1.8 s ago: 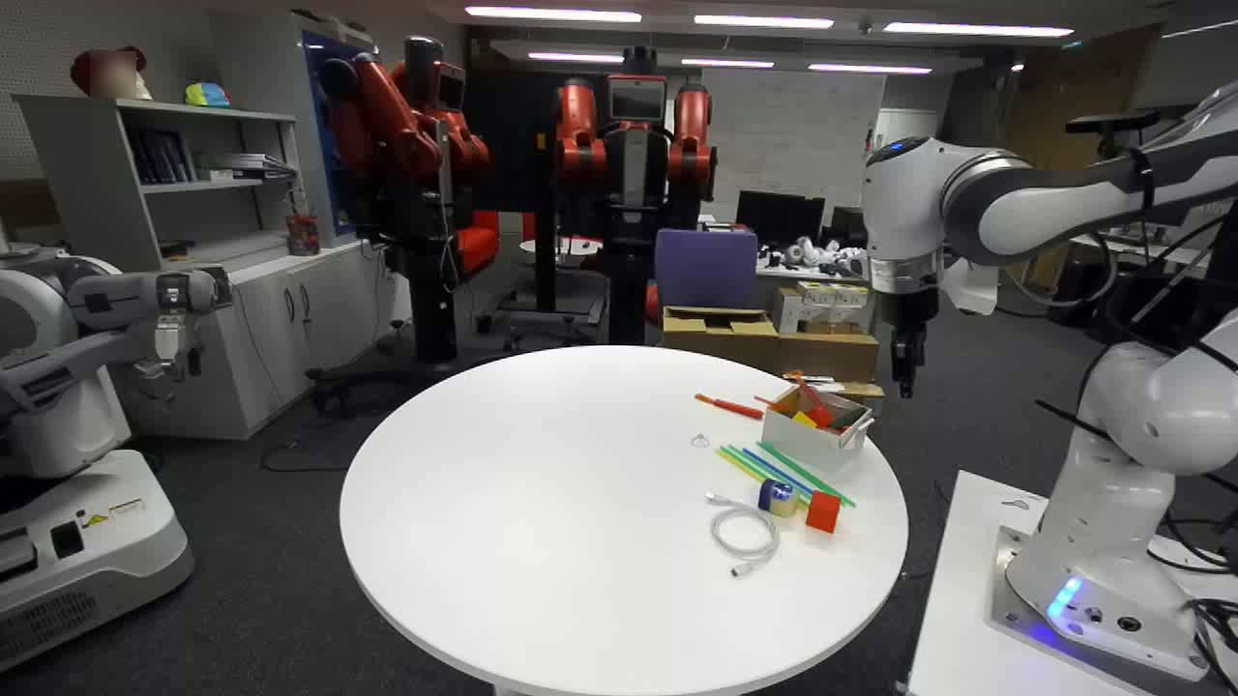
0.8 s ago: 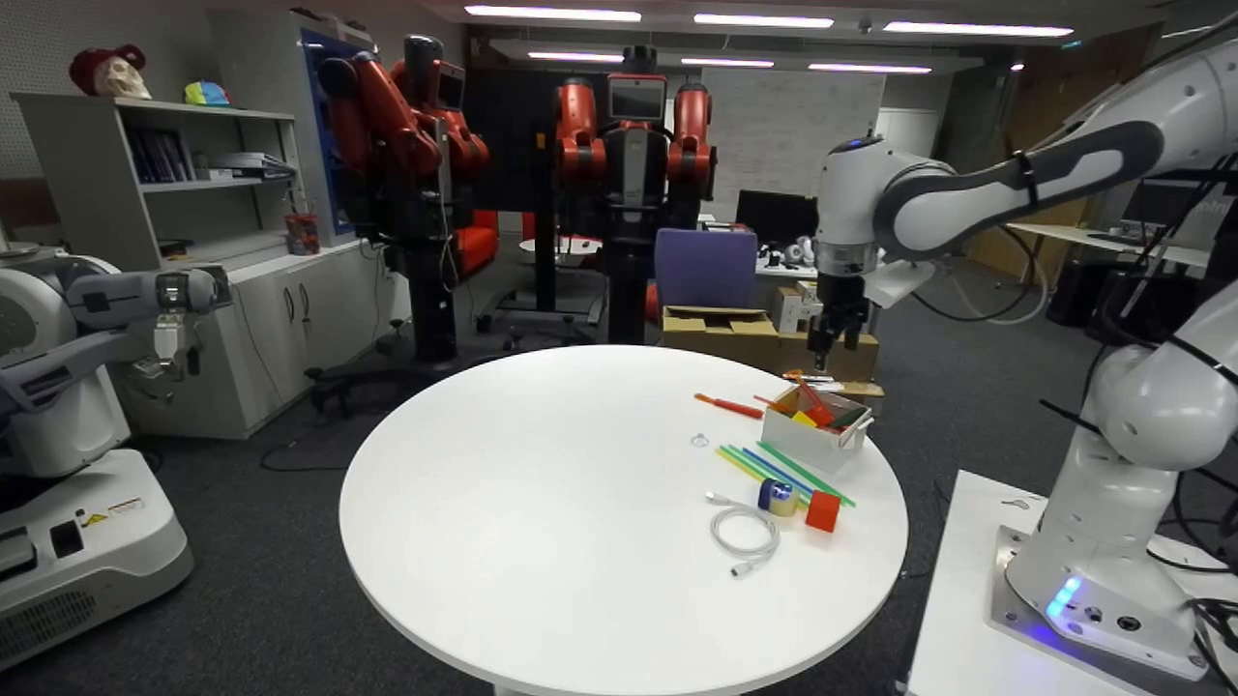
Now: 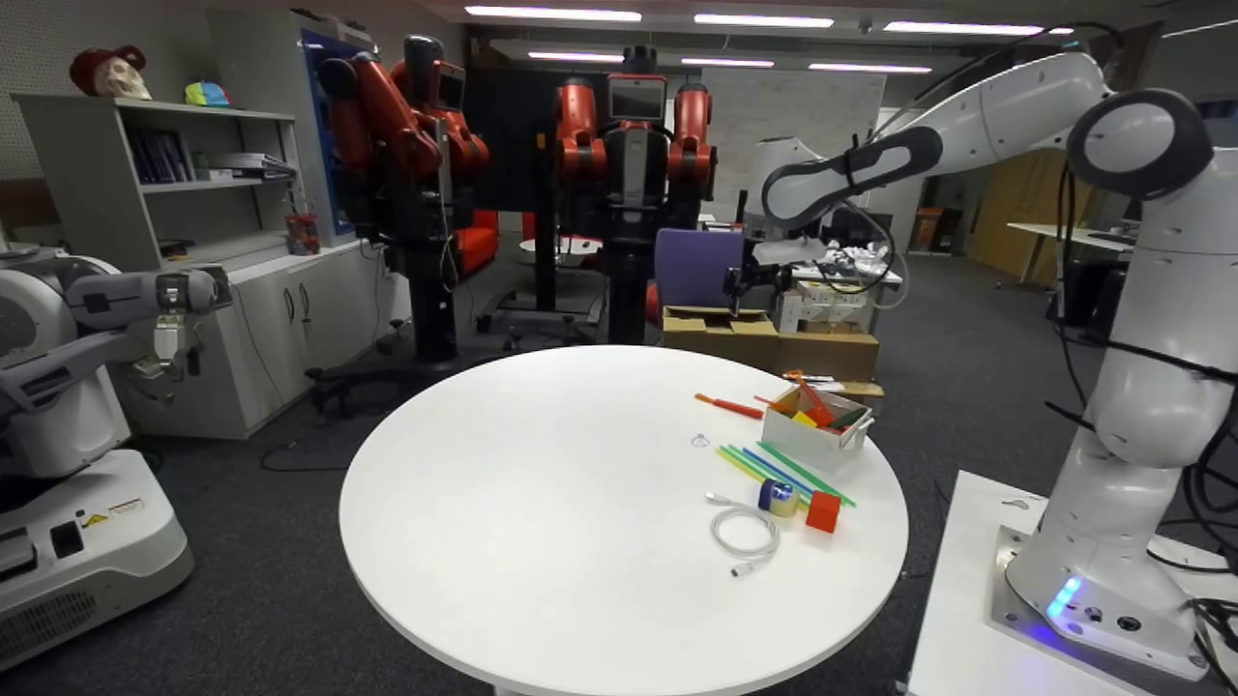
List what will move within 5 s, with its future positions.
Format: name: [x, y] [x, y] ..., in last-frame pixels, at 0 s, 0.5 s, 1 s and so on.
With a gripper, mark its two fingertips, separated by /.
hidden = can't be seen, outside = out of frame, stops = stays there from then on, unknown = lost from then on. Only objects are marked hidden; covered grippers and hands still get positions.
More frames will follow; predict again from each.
gripper: [772, 310]/[737, 315] [777, 315]/[746, 328] [786, 343]/[760, 359] [777, 367]/[749, 375] [776, 369]/[749, 378] [770, 365]/[744, 375] [768, 380]/[746, 393] [757, 390]/[736, 403] [757, 393]/[737, 407] [756, 403]/[741, 415] [749, 407]/[744, 411]

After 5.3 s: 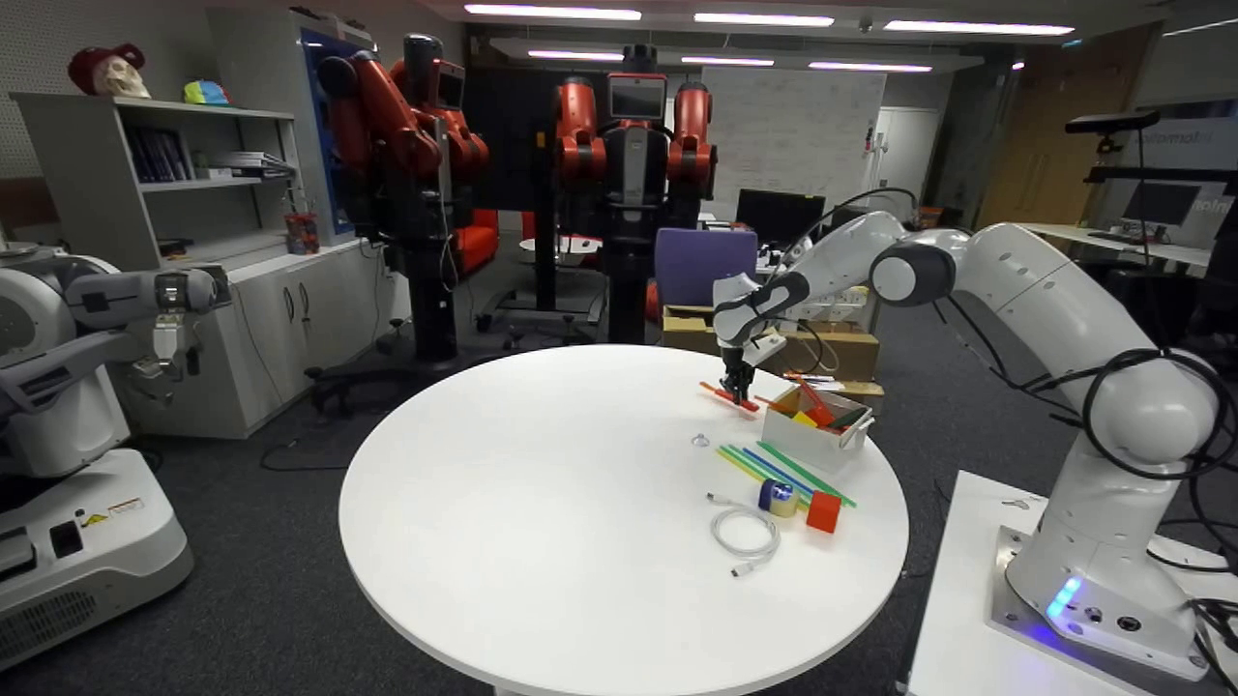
red-orange stick-shaped tool: [731, 396] [731, 363] [758, 338] [773, 337] [783, 345] [783, 350] [794, 367] [809, 385] [820, 399] stops
gripper: [745, 401]/[740, 405] [738, 368]/[732, 370] [770, 346]/[763, 347] [783, 344]/[777, 345] [794, 351]/[787, 352] [792, 361]/[785, 362] [805, 375]/[799, 378] [827, 395]/[821, 397] [836, 407]/[830, 410] [843, 402]/[830, 412] [847, 394]/[827, 409]

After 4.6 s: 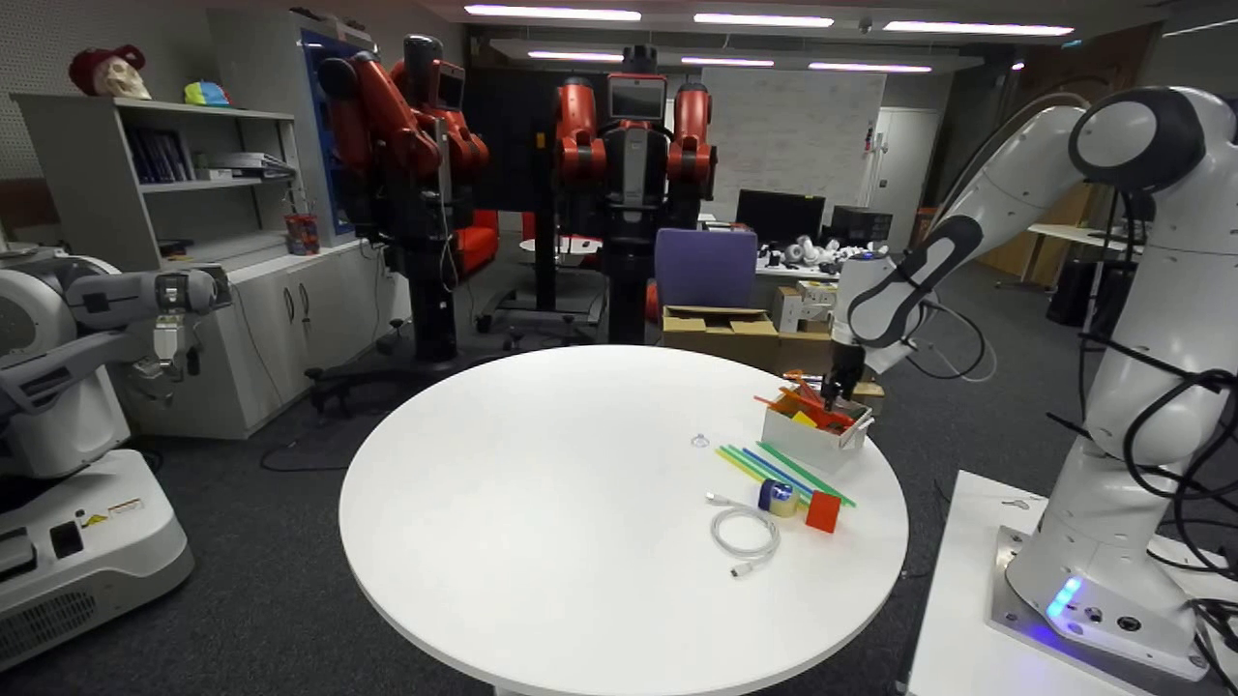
gripper: [845, 400]/[829, 411] [848, 395]/[827, 409] [850, 405]/[829, 415] [846, 410]/[830, 420] [843, 421]/[830, 433] [836, 422]/[825, 435] [836, 409]/[825, 422] [838, 404]/[829, 419] [822, 414]/[808, 428] [791, 428]/[762, 436] [772, 437]/[737, 441]

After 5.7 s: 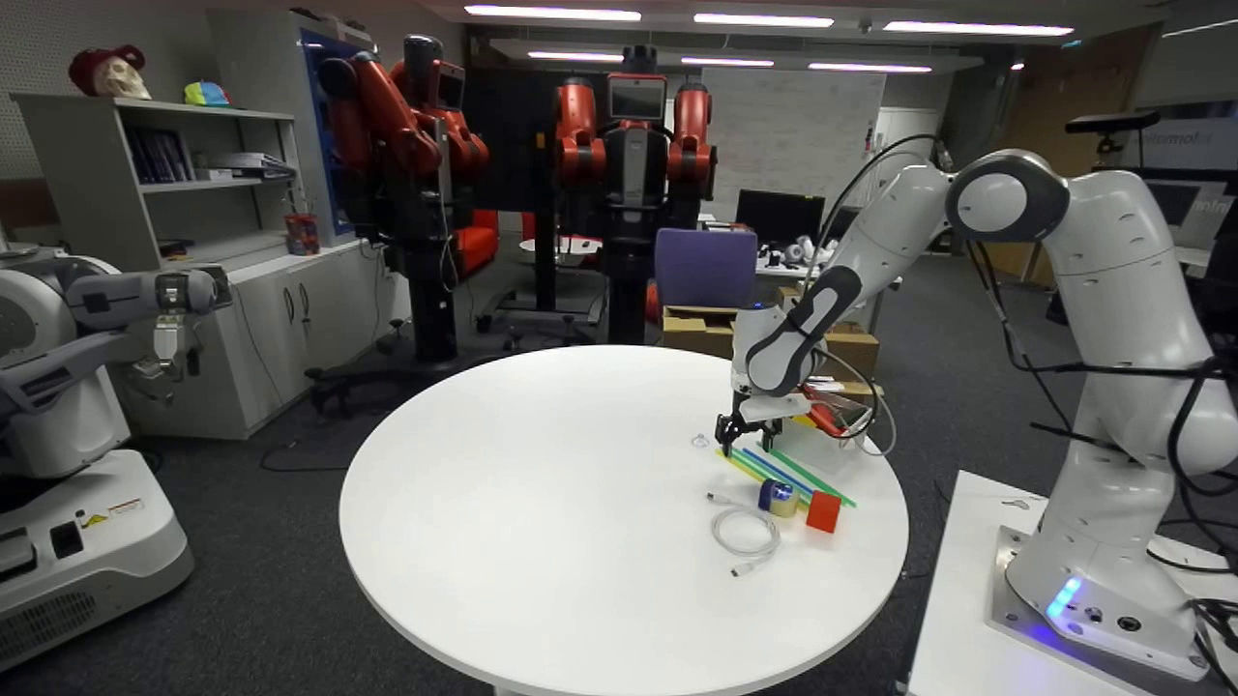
yellow straw: [762, 479] [762, 479] [762, 479] [764, 479] [768, 479] [772, 477] [776, 475] [780, 471] [787, 458] [793, 446] [805, 444]
gripper: [764, 450]/[729, 456] [762, 458]/[727, 465] [760, 461]/[725, 469] [759, 460]/[728, 470] [753, 462]/[735, 469] [746, 467]/[743, 468] [743, 464]/[743, 464] [751, 449]/[751, 449] [767, 432]/[767, 432] [773, 413]/[773, 413] [780, 417]/[780, 417]

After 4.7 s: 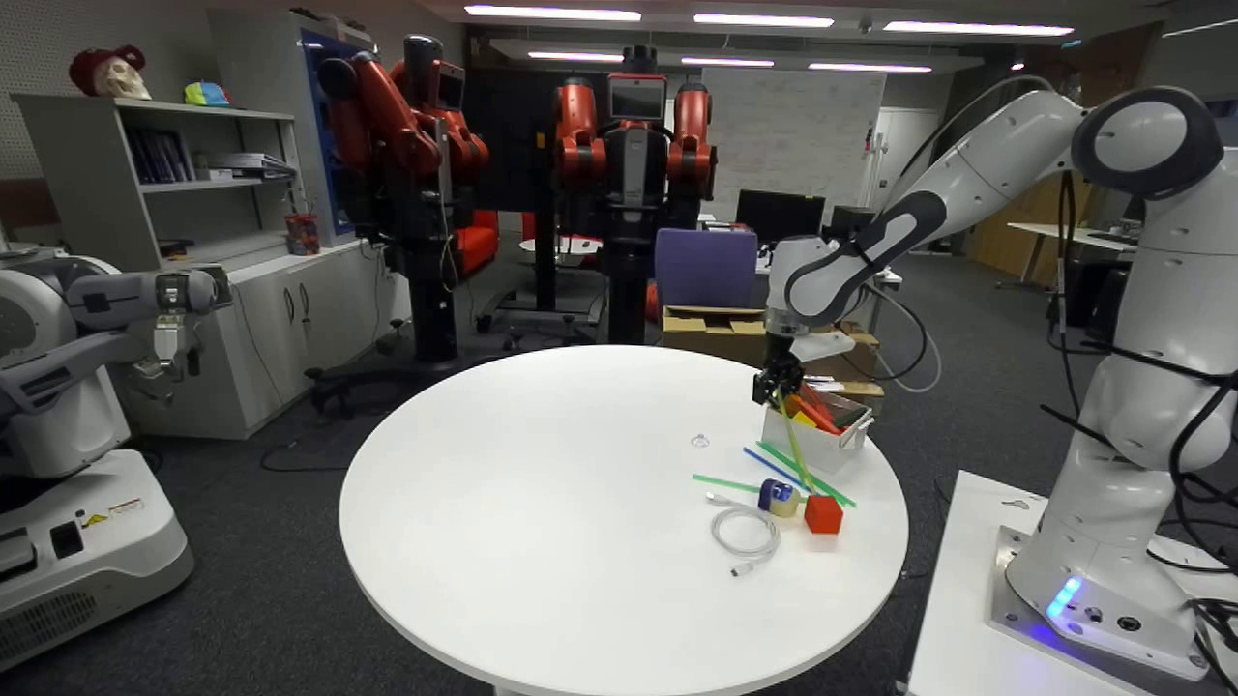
yellow straw: [795, 443] [810, 444] [826, 427] [820, 394] [816, 380] [812, 375] [811, 377] [812, 382] [812, 388] [814, 393] [816, 398]
gripper: [774, 412]/[774, 412] [788, 418]/[788, 418] [800, 400]/[800, 400] [795, 367]/[795, 367] [793, 344]/[793, 344] [796, 343]/[796, 343] [798, 355]/[798, 355] [802, 364]/[802, 364] [802, 370]/[802, 370] [811, 378]/[811, 378] [826, 381]/[820, 382]

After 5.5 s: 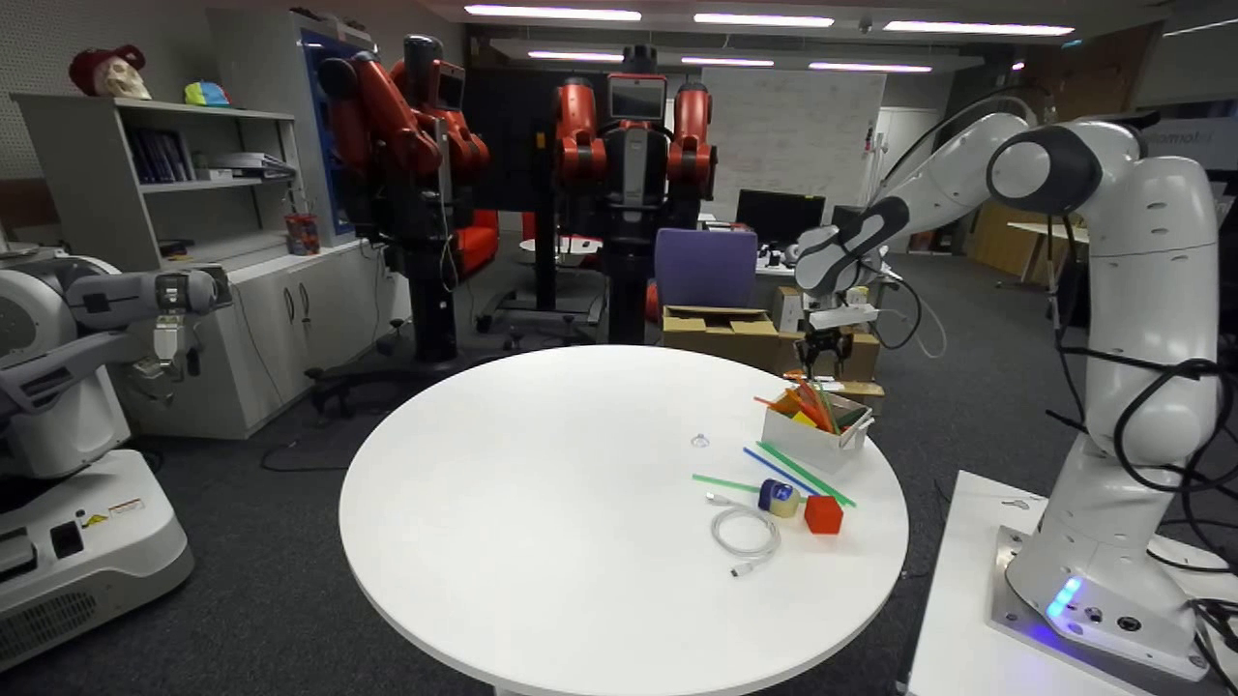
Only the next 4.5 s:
gripper: [838, 377]/[814, 381] [844, 367]/[810, 373] [835, 361]/[802, 367] [811, 377]/[786, 389] [794, 401]/[786, 417] [770, 431]/[767, 452] [747, 452]/[741, 476] [739, 456]/[732, 481] [732, 461]/[726, 485] [731, 468]/[726, 488]

